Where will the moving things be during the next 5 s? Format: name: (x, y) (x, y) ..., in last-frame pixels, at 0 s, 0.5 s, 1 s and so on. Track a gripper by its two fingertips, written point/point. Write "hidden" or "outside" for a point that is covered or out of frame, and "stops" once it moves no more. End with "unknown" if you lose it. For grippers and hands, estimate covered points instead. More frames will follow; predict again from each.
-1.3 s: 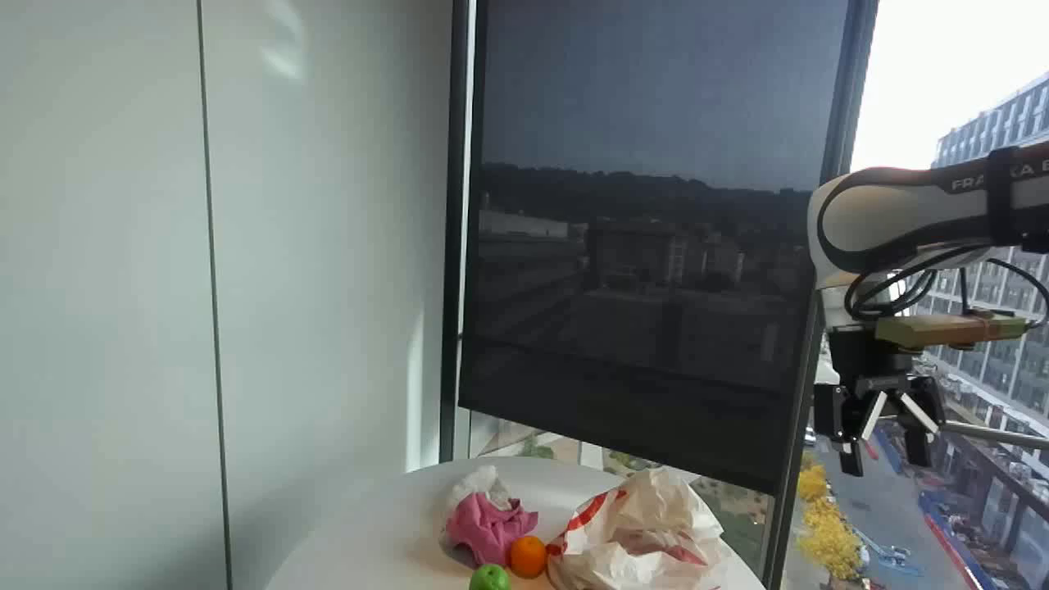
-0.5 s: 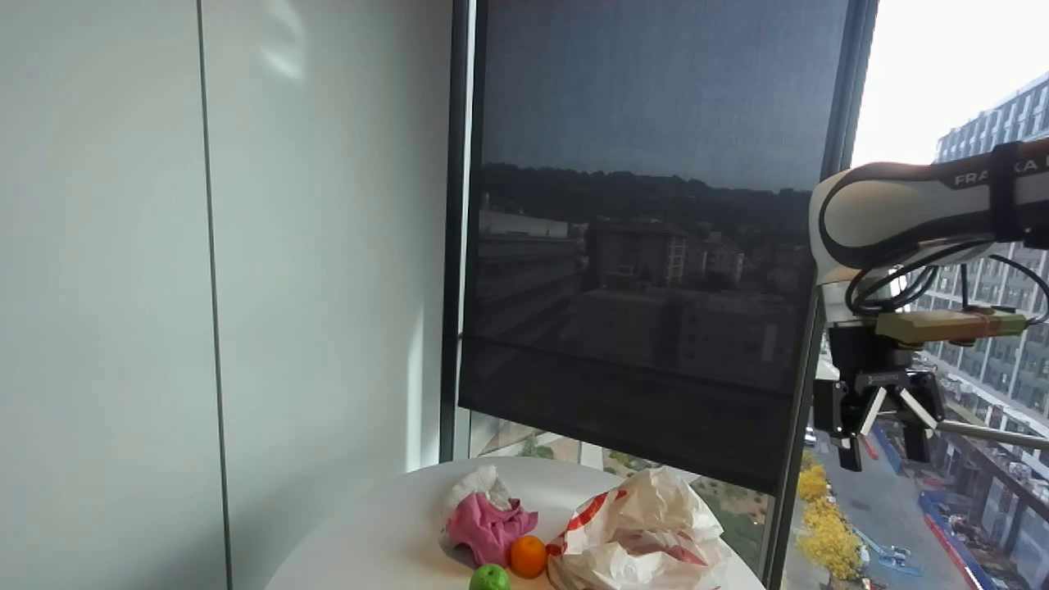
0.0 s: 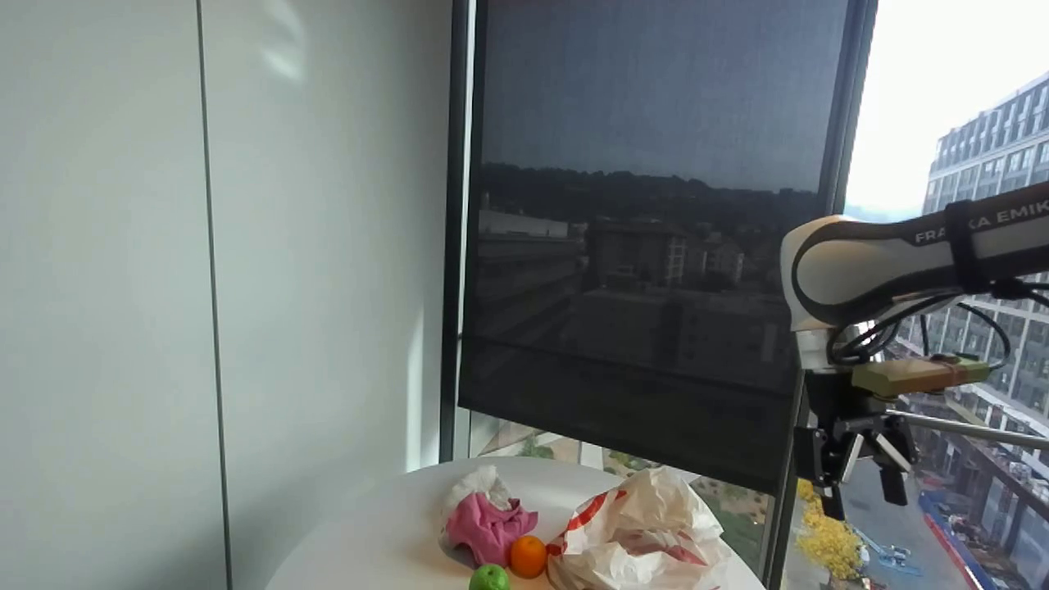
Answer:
gripper: (894, 498)/(838, 512) outside outside (627, 588)/outside outside outside outside outside outside outside (617, 509)/(613, 511)

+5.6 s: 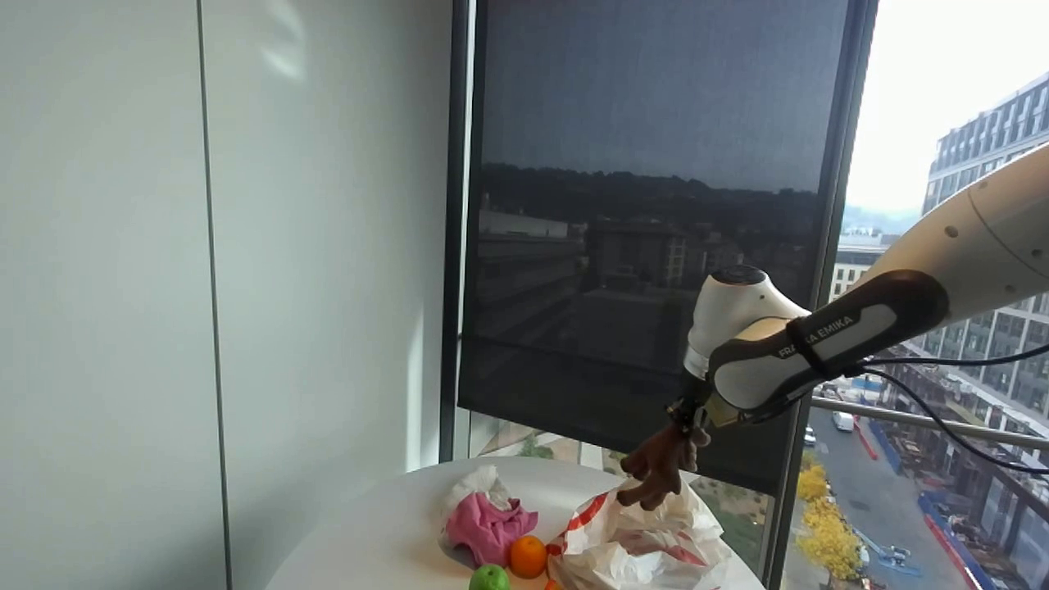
brown plush toy: (659, 464) (668, 501) (675, 505) (673, 528) (659, 535) (636, 512) (646, 516) (655, 539) (661, 554) (658, 553) (654, 544)
gripper: (689, 433)/(685, 434) (694, 465)/(690, 468) (697, 460)/(694, 464) (694, 485)/(691, 489) (674, 492)/(671, 496) (644, 469)/(643, 474) (653, 477)/(652, 481) (661, 512)/(660, 517) (658, 531)/(657, 536) (654, 519)/(650, 538) (654, 476)/(639, 512)

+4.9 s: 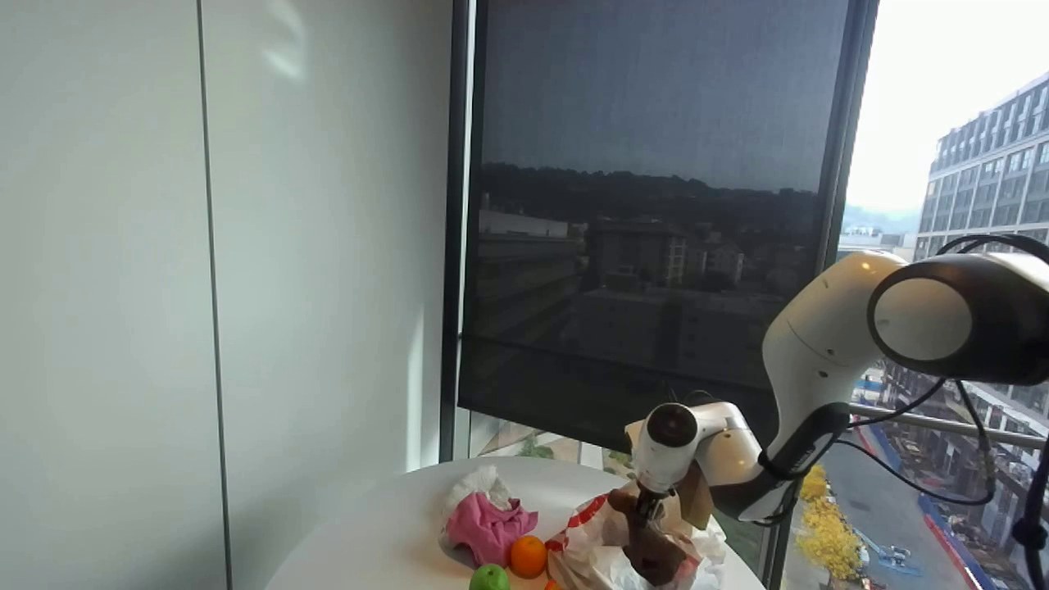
gripper: (654, 482)/(641, 517) (657, 464)/(638, 499) (641, 531)/(615, 564) (620, 568)/outside (595, 577)/outside (588, 587)/outside outside (511, 569)/outside (506, 575)/outside (499, 573)/outside (495, 563)/outside

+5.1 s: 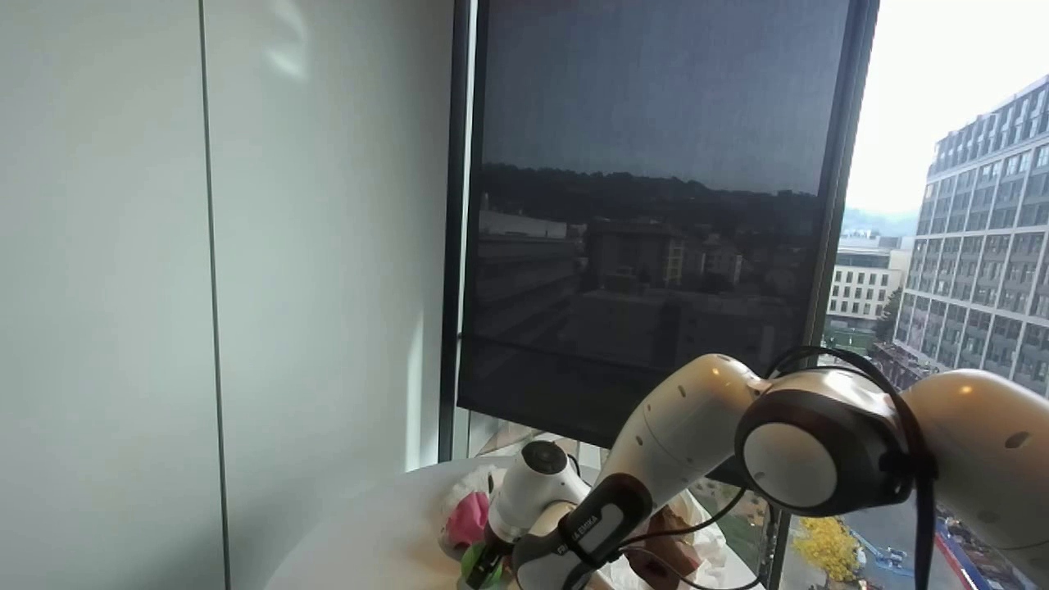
green apple: (482, 567) (529, 461) (603, 493) hidden hidden hidden (620, 541) stops
gripper: (496, 551)/(476, 582) (542, 444)/(524, 471) (616, 471)/(600, 501) (648, 508)/(632, 539) (640, 525)/(621, 552) (636, 534)/(613, 558) (604, 492)/(578, 521) (572, 517)/(541, 541) (557, 542)/(531, 570) (544, 546)/(525, 578) (539, 546)/(524, 581)

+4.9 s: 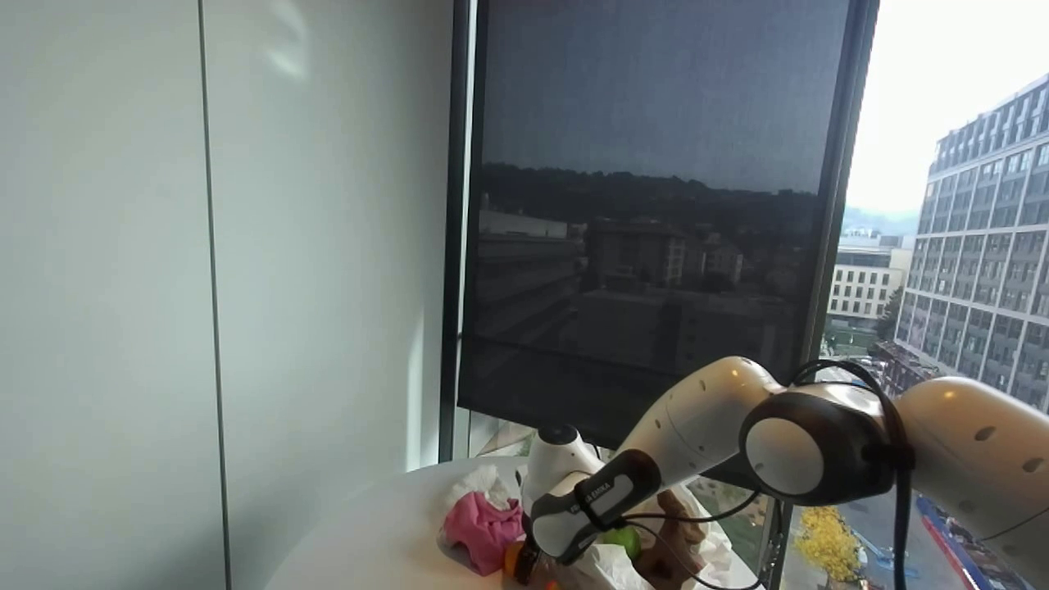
orange: (523, 559) (520, 556) (559, 516) (600, 473) (647, 517) (663, 549) (650, 560) (636, 560) (623, 555) (616, 551) (615, 551)
gripper: (540, 545)/(524, 579) (533, 548)/(520, 577) (545, 492)/(533, 520) (611, 460)/(597, 487) (667, 509)/(655, 540) (678, 540)/(668, 572) (659, 542)/(651, 574) (637, 554)/(627, 585) (626, 528)/(612, 561) (604, 481)/(586, 511) (572, 510)/(546, 534)

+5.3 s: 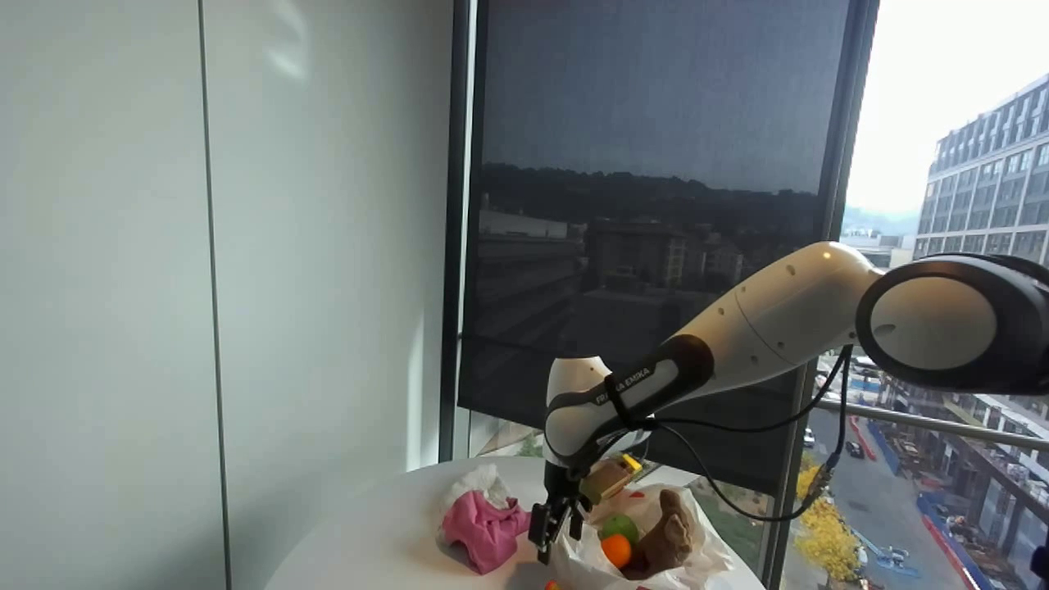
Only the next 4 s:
small multicolored toy: (554, 588) (554, 588) (554, 588) hidden hidden (554, 521) hidden hidden hidden
gripper: (575, 535)/(546, 559) (562, 572)/outside (568, 588)/outside (577, 588)/outside outside (564, 562)/(549, 570) (599, 485)/(584, 491) (638, 508)/(626, 518) (611, 518)/(600, 530)

